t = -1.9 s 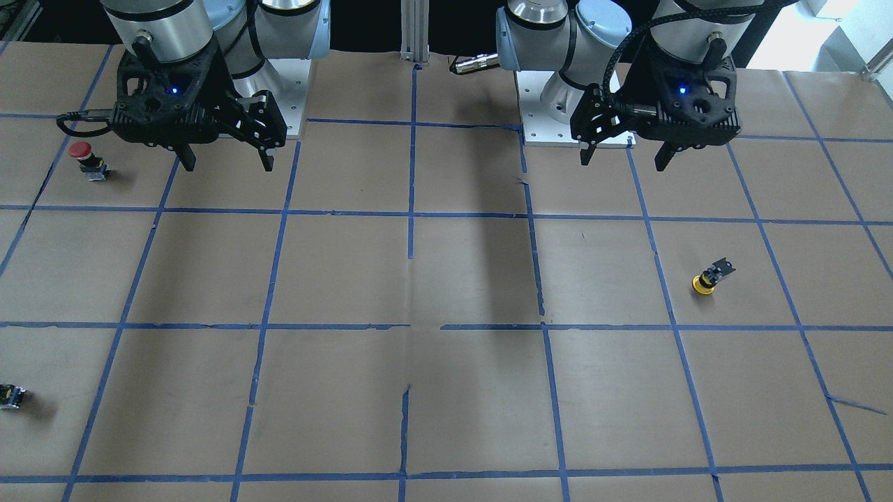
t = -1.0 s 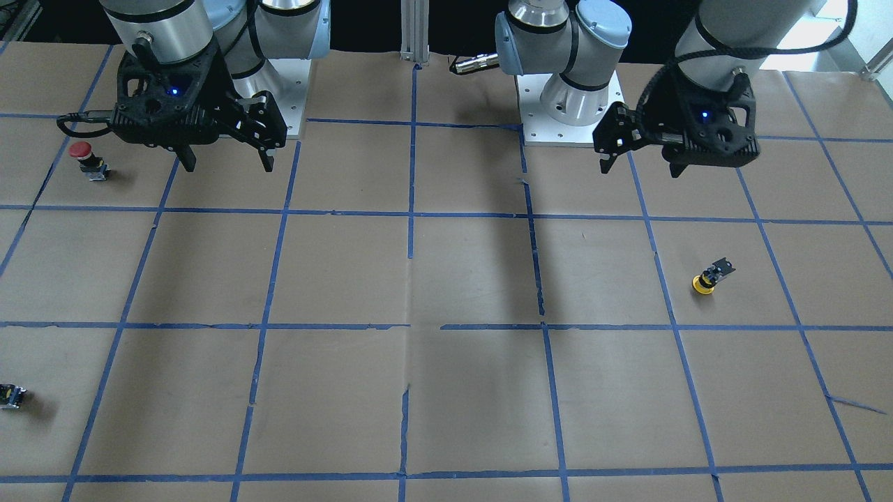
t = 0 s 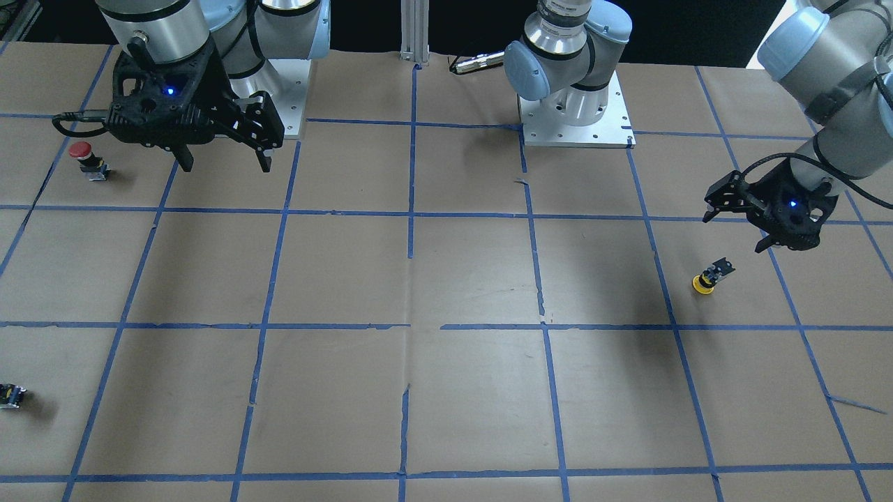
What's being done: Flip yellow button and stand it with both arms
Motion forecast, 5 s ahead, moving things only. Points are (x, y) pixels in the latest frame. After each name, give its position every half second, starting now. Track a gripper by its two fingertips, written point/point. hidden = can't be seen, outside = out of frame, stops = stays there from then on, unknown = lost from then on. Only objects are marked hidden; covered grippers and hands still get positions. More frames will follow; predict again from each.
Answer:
yellow push button: (713, 276) (713, 276) (713, 276) (713, 276) (711, 274) (698, 261) (686, 248) (624, 215) (560, 182) (502, 158) (446, 138)
robot's left gripper: (753, 246)/(705, 219) (752, 276)/(716, 239) (738, 284)/(709, 244) (731, 287)/(704, 250) (725, 284)/(707, 260) (726, 278)/(716, 264) (705, 253)/(693, 237) (632, 210)/(620, 191) (575, 180)/(564, 158) (521, 163)/(510, 141) (461, 142)/(452, 118)
robot's right gripper: (264, 167)/(193, 167) (264, 166)/(193, 166) (261, 165)/(190, 164) (263, 164)/(191, 162) (264, 164)/(193, 162) (264, 164)/(193, 162) (262, 164)/(191, 162) (256, 165)/(186, 164) (225, 158)/(174, 161) (220, 125)/(207, 137) (279, 78)/(288, 101)

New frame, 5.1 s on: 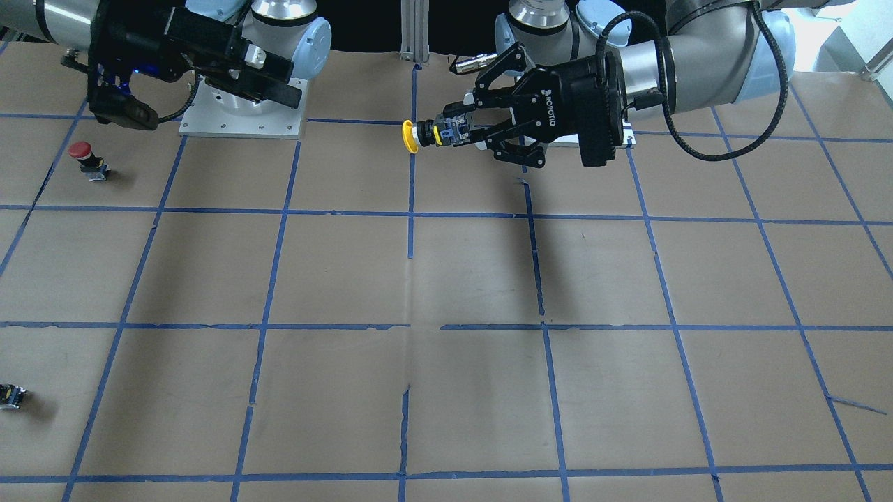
yellow push button: (435, 134) (424, 117) (414, 100) (407, 95) (400, 91) (393, 86) (390, 83) (388, 80) (371, 90) (315, 131) (259, 172)
robot's left gripper: (453, 139)/(445, 114) (430, 113)/(427, 84) (426, 108)/(426, 80) (420, 100)/(419, 71) (406, 95)/(405, 67) (404, 94)/(403, 65) (404, 91)/(402, 62) (412, 109)/(409, 43) (423, 119)/(419, 42) (482, 157)/(464, 97) (538, 188)/(504, 147)
robot's right gripper: (292, 76)/(300, 100) (329, 81)/(332, 104) (340, 79)/(343, 103) (365, 84)/(363, 112) (377, 92)/(371, 114) (393, 89)/(384, 102) (393, 86)/(385, 97) (390, 89)/(385, 96) (380, 95)/(373, 103) (328, 120)/(313, 127) (272, 180)/(252, 184)

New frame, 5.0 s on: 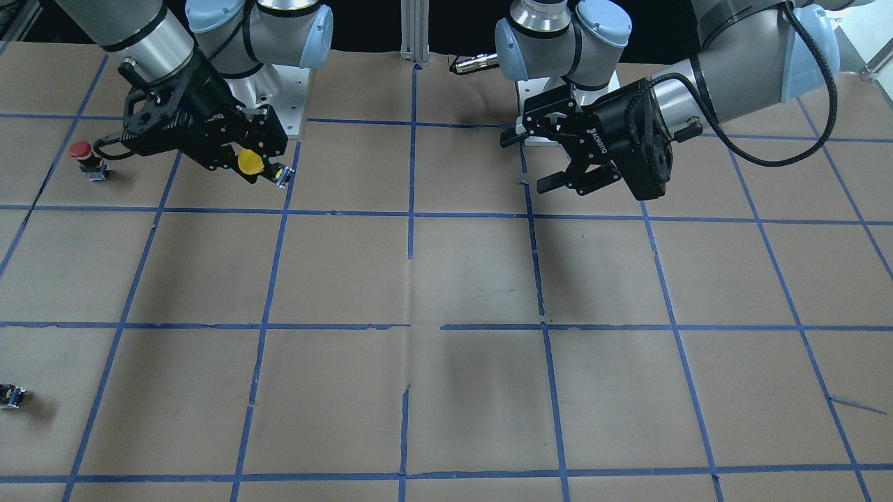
yellow push button: (265, 169) (197, 203) (114, 225) (29, 246) (25, 255) (31, 262) (37, 270) (51, 266) (46, 272) stops
robot's left gripper: (534, 186)/(501, 144) (569, 203)/(521, 172) (608, 205)/(546, 190) (629, 178)/(562, 168) (627, 176)/(558, 165) (634, 177)/(563, 168) stops
robot's right gripper: (277, 175)/(257, 179) (183, 221)/(161, 223) (103, 241)/(81, 244) (45, 253)/(21, 258) (29, 267)/(5, 273) (35, 273)/(13, 282) (53, 275)/(33, 285) (68, 267)/(49, 278) (69, 263)/(40, 278) (39, 242)/outside (22, 212)/outside

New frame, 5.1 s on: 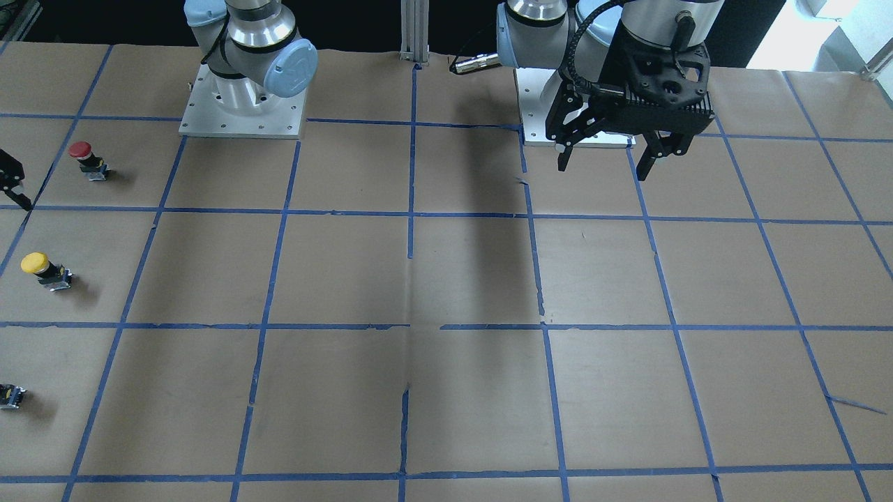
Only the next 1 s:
robot's right gripper: (30, 207)/outside (134, 171)/(57, 196) (260, 150)/(186, 161)

